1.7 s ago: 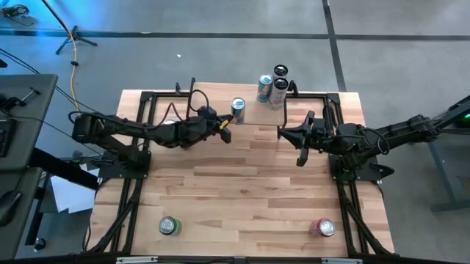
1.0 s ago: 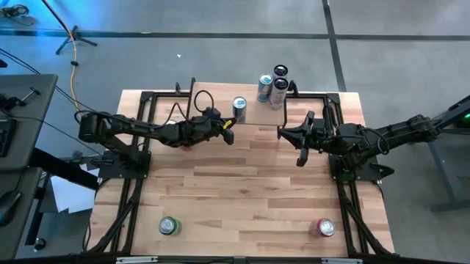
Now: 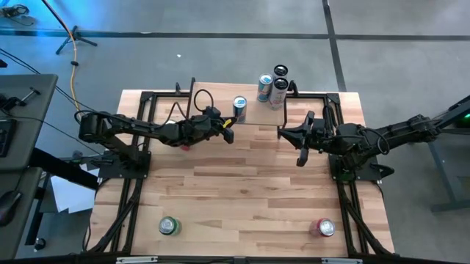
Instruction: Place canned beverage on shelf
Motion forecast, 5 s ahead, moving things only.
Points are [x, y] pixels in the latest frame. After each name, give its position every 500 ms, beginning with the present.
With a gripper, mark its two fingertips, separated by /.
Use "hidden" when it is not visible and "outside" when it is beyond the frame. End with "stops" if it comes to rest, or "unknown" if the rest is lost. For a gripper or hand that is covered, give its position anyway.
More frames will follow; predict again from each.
robot's left gripper: [236, 119]/[236, 119] [236, 119]/[236, 119] [236, 119]/[236, 119] [236, 119]/[236, 119] [236, 119]/[236, 119] [236, 119]/[236, 119] [237, 112]/[237, 112] [239, 102]/[239, 102] [239, 101]/[239, 101] [229, 99]/[229, 99] [229, 102]/[229, 102]

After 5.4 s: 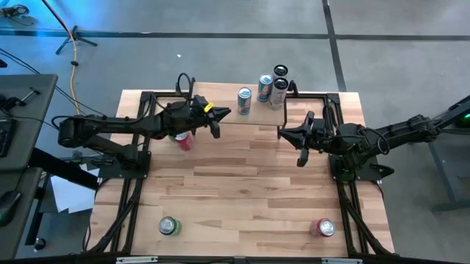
light blue slim can: [244, 101] [244, 101] [244, 101] [244, 101] [248, 101] [256, 100] [259, 101] [259, 101] [259, 101] [262, 101] [265, 99]
robot's left gripper: [229, 109]/[229, 109] [235, 107]/[235, 107] [233, 106]/[233, 106] [233, 104]/[233, 104] [237, 103]/[237, 103] [248, 100]/[248, 100] [251, 97]/[251, 97] [249, 98]/[249, 98] [250, 106]/[250, 106] [253, 101]/[253, 101] [255, 100]/[255, 100]
robot's right gripper: [278, 131]/[278, 131] [278, 132]/[278, 132] [283, 132]/[283, 132] [284, 129]/[284, 129] [285, 127]/[285, 127] [285, 126]/[285, 126] [285, 126]/[285, 126] [286, 125]/[286, 125] stops

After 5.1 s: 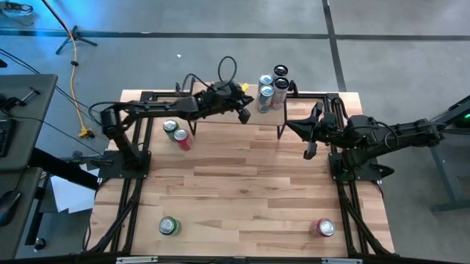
robot's left gripper: [253, 98]/[253, 98] [223, 91]/[223, 91] [191, 103]/[191, 103] [185, 101]/[185, 101] [180, 100]/[180, 100] stops
robot's right gripper: [286, 122]/[286, 122] [285, 128]/[285, 128] [286, 128]/[286, 128] [285, 128]/[285, 128] [286, 125]/[286, 125] [285, 126]/[285, 126] [283, 128]/[283, 128] [281, 128]/[281, 128] [279, 133]/[283, 121] stops

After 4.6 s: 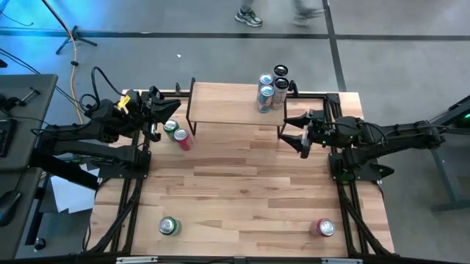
robot's right gripper: [279, 134]/[283, 120] [279, 134]/[283, 120] [279, 134]/[283, 120] [279, 135]/[283, 119] [296, 120]/[294, 103] [292, 143]/[286, 127] [313, 184]/[325, 168] [317, 207]/[332, 195] [319, 213]/[338, 206] [317, 212]/[338, 209] [312, 228]/[333, 221]

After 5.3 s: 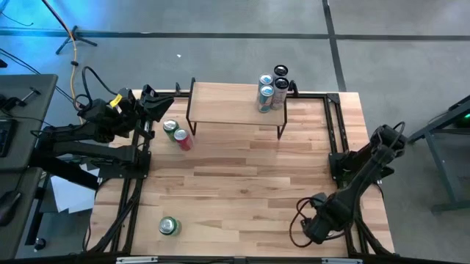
pink slim can: hidden hidden hidden hidden hidden [283, 208] [256, 190] [245, 176] [240, 161] [239, 145] [238, 137]
robot's left gripper: [173, 98]/[173, 98] [173, 98]/[173, 98] [173, 97]/[173, 97] [173, 97]/[173, 97] [174, 96]/[174, 96] [176, 98]/[176, 98] [175, 92]/[175, 92] [176, 91]/[176, 91] [178, 91]/[180, 94] [188, 97]/[191, 107] [218, 115]/[222, 129]
robot's right gripper: [317, 230]/[338, 223] [315, 234]/[335, 226] [317, 232]/[333, 225] [318, 233]/[333, 225] [316, 233]/[329, 223] [285, 210]/[295, 201] [256, 194]/[261, 186] [249, 179]/[251, 168] [246, 163]/[250, 152] [244, 149]/[249, 138] [246, 143]/[250, 131]

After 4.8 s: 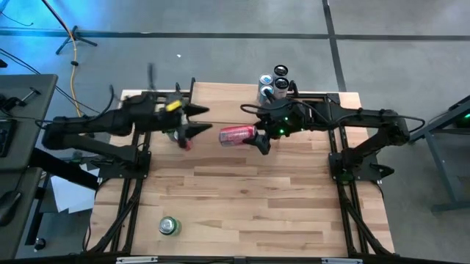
pink slim can: [238, 136] [238, 139] [239, 139] [239, 139] [239, 139] [238, 140] [239, 142] [241, 144] [237, 156] [224, 157] [223, 155]
robot's left gripper: [210, 110]/[212, 123] [229, 126]/[230, 141] [230, 125]/[231, 141] [231, 124]/[233, 140] [232, 123]/[234, 142] [232, 121]/[234, 142] [238, 131]/[239, 151] [238, 134]/[240, 151] [231, 140]/[232, 143] [224, 143]/[224, 143] [216, 153]/[217, 156]
robot's right gripper: [244, 141]/[249, 130] [246, 144]/[251, 132] [246, 145]/[251, 132] [246, 145]/[251, 132] [246, 145]/[250, 133] [246, 146]/[250, 132] [244, 148]/[247, 134] [245, 149]/[247, 134] [246, 148]/[248, 131] [250, 149]/[252, 133] [267, 159]/[269, 142]

